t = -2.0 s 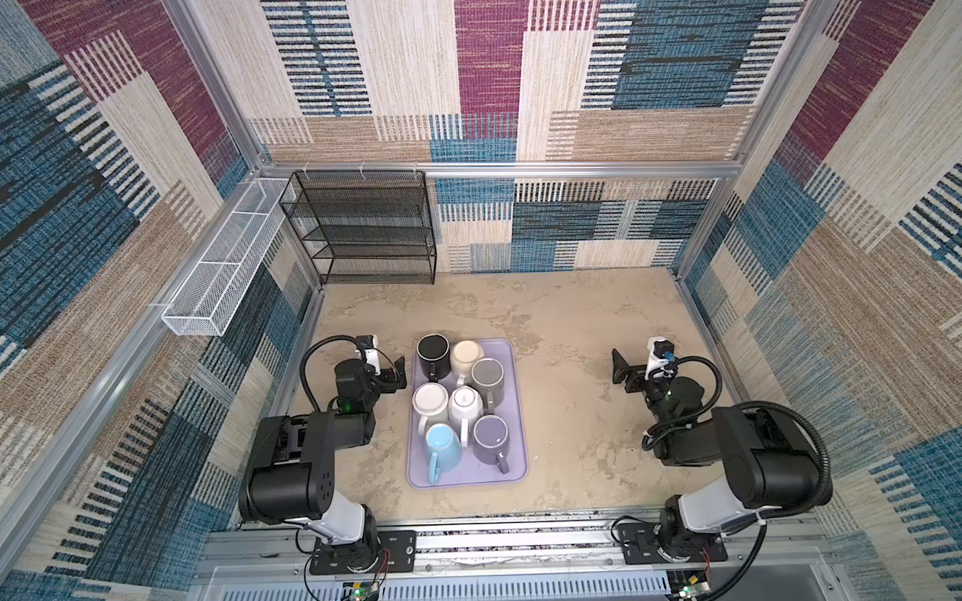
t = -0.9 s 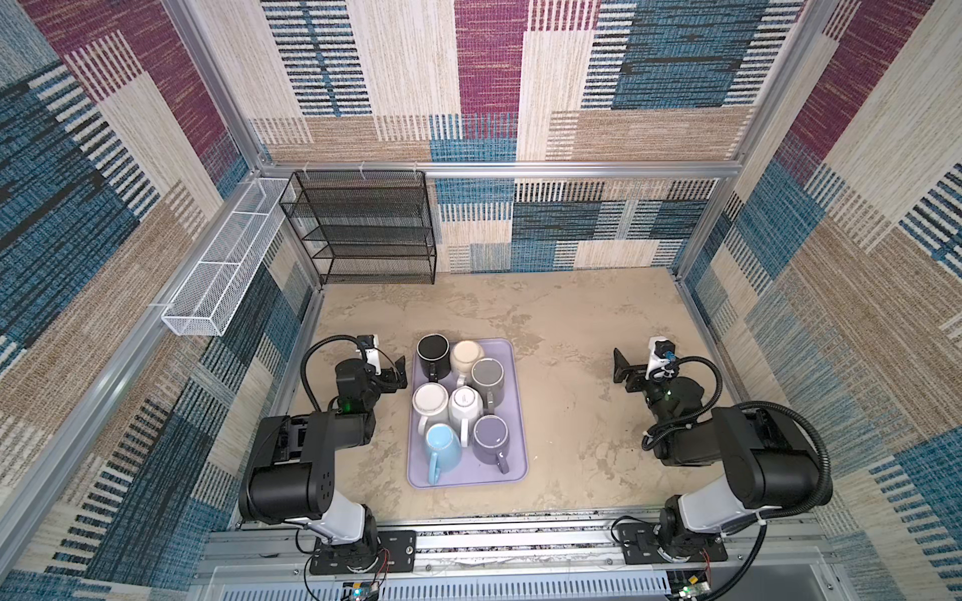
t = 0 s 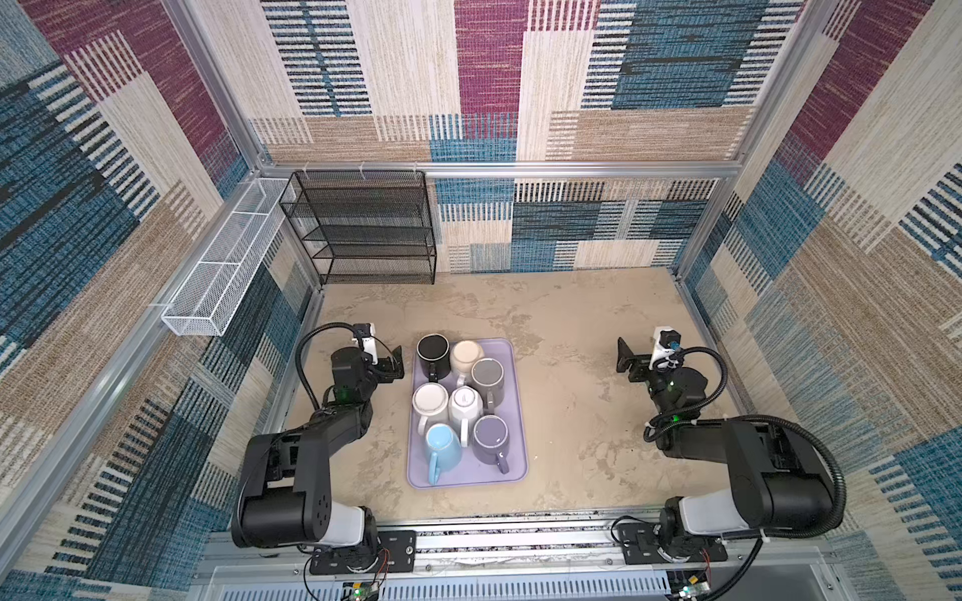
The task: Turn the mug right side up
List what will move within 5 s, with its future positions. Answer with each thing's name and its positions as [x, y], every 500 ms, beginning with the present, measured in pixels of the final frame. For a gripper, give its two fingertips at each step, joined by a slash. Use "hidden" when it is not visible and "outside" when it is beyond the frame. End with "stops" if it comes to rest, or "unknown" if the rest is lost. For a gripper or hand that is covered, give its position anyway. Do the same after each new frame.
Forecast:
robot's left gripper: [363, 349]/[400, 349] [381, 314]/[417, 313] [403, 344]/[440, 342] [411, 362]/[438, 360] [425, 365]/[444, 365] [426, 369]/[440, 370] [427, 367]/[437, 368] [429, 368]/[435, 368] [427, 368]/[433, 368] [423, 361]/[429, 362] [421, 360]/[427, 360]
robot's right gripper: [620, 340]/[658, 338] [610, 320]/[647, 315] [574, 325]/[606, 315] [553, 356]/[581, 353] [548, 372]/[575, 371] stops

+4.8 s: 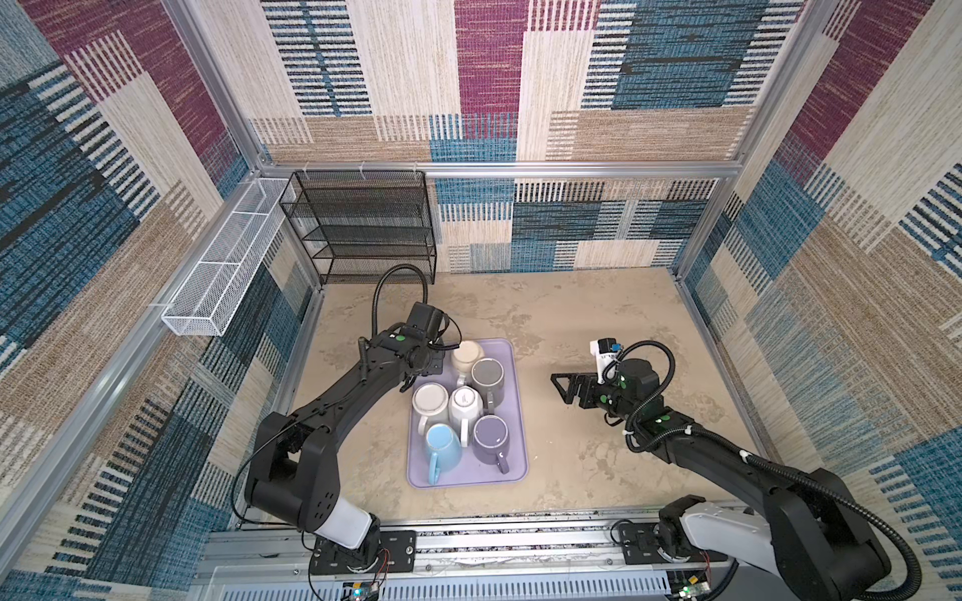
black mug: [430, 349] [438, 338] [448, 326] [464, 314] [481, 300] [487, 303] [493, 306] stops
robot's left gripper: [421, 360]/[427, 360] [420, 353]/[426, 354] [437, 346]/[442, 346] [455, 335]/[460, 335] [470, 322]/[474, 323] [476, 322]/[479, 324] [482, 330]/[484, 332] [488, 333]/[490, 335] stops
robot's right gripper: [552, 378]/[578, 377] [552, 375]/[578, 374] [542, 374]/[561, 370] [537, 353]/[546, 344] [523, 339]/[527, 330] [511, 340]/[509, 329] [503, 343]/[500, 334] [500, 339]/[498, 333] stops

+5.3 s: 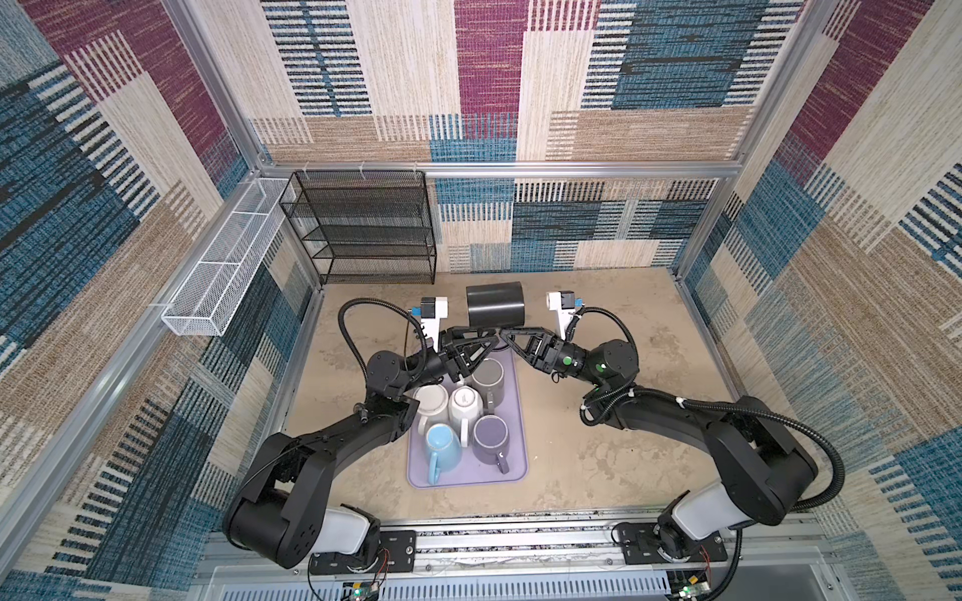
black mug: [495, 307] [495, 304] [498, 302] [523, 299] [557, 299] [585, 299] [599, 299] [609, 301] [619, 303] [630, 302] [631, 301]
robot's left gripper: [494, 330]/[497, 339] [493, 326]/[500, 338] [478, 333]/[493, 339] [458, 340]/[476, 342] [447, 350]/[466, 352] [440, 355]/[459, 357] stops
robot's right gripper: [502, 332]/[501, 331] [502, 330]/[502, 329] [502, 325]/[504, 324] [530, 321]/[532, 321] [572, 318]/[577, 319] [585, 311]/[591, 312] [596, 309]/[602, 310] [610, 312]/[616, 311] [620, 315]/[626, 314] [634, 313]/[640, 313] [634, 312]/[640, 312]

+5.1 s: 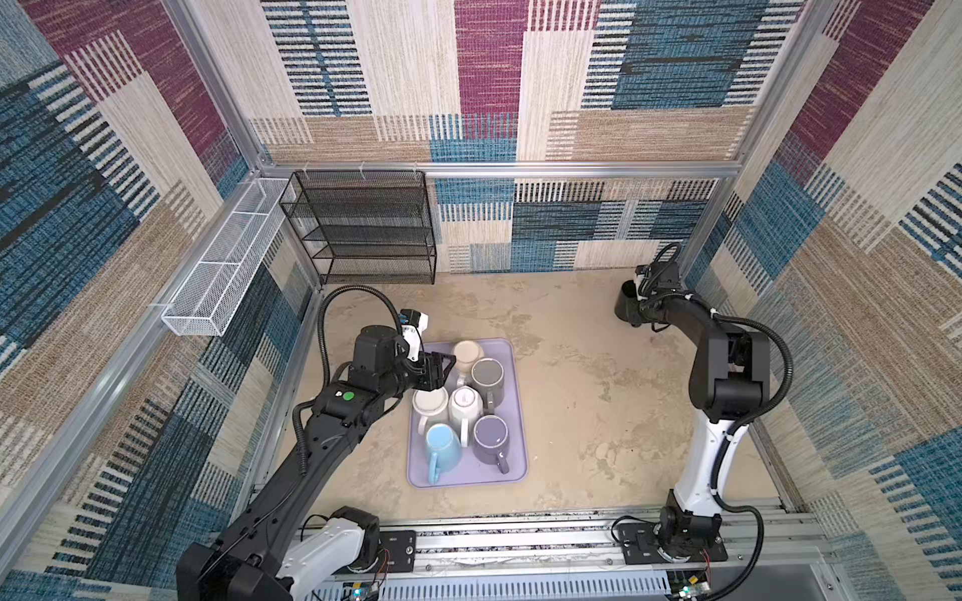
robot's left gripper: [433, 357]/[455, 359] [432, 357]/[457, 360] [432, 357]/[459, 361] [429, 359]/[459, 363] [419, 366]/[451, 367] [412, 392]/[443, 389] [419, 435]/[448, 433] [418, 459]/[448, 460] [420, 462]/[447, 465] [426, 462]/[448, 466] [429, 463]/[446, 467]
robot's right gripper: [634, 312]/[640, 312] [635, 312]/[640, 312] [633, 311]/[643, 311] [631, 304]/[654, 302] [617, 293]/[641, 292] [558, 314]/[577, 310] [551, 327]/[569, 323] [548, 328]/[567, 325] [546, 335]/[564, 332] stops

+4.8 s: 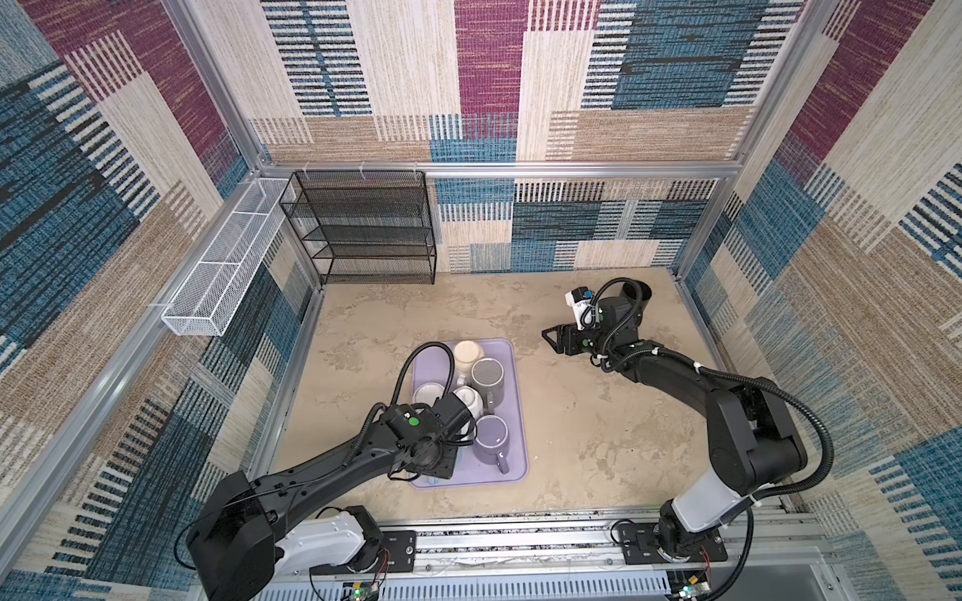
light blue mug: hidden hidden hidden hidden hidden hidden hidden [446, 437] [451, 430] [455, 416] [462, 377]
robot's left gripper: [428, 462]/[448, 466] [430, 463]/[445, 466] [431, 464]/[443, 467] [432, 464]/[441, 466] [434, 464]/[439, 465] [433, 464]/[438, 465] [435, 461]/[440, 462] [435, 460]/[440, 461] [440, 448]/[446, 449] [445, 437]/[450, 439] [448, 416]/[454, 418]

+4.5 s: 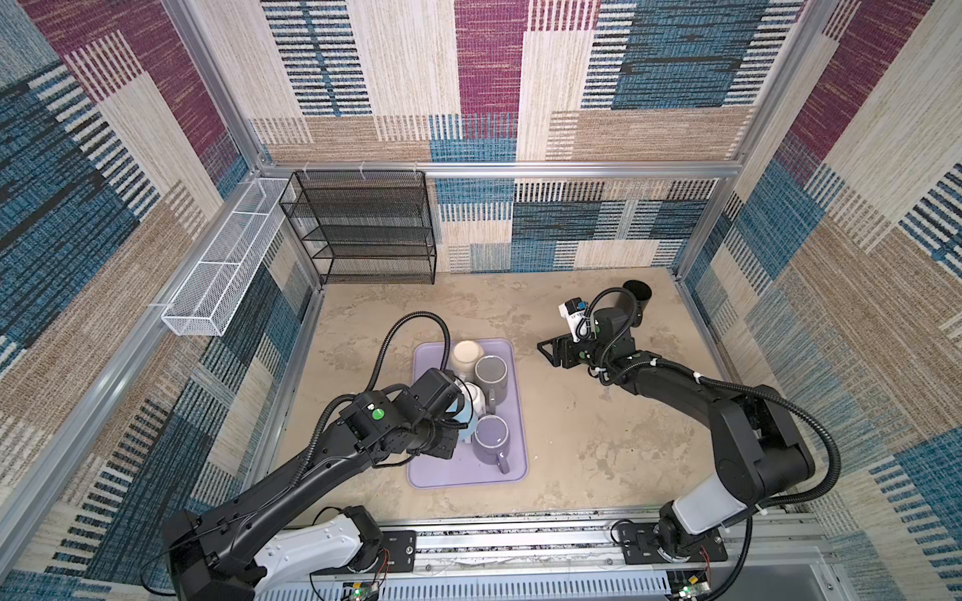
light blue mug: [455, 416] [462, 377] [468, 338] [476, 300] [486, 299] [498, 314] [503, 318] stops
robot's left gripper: [445, 437]/[450, 439] [448, 416]/[454, 418] [460, 367]/[465, 369] [472, 325]/[477, 326] [486, 324]/[490, 326] [496, 340]/[498, 343] [501, 344]/[504, 348] [505, 349]/[506, 353] [508, 355]/[509, 360] [508, 360]/[509, 365] [503, 355]/[508, 370]
robot's right gripper: [538, 346]/[556, 341] [538, 345]/[556, 339] [534, 345]/[549, 340] [518, 342]/[528, 335] [508, 337]/[513, 328] [509, 340]/[510, 330] [511, 344]/[510, 335] [509, 350]/[507, 343] stops

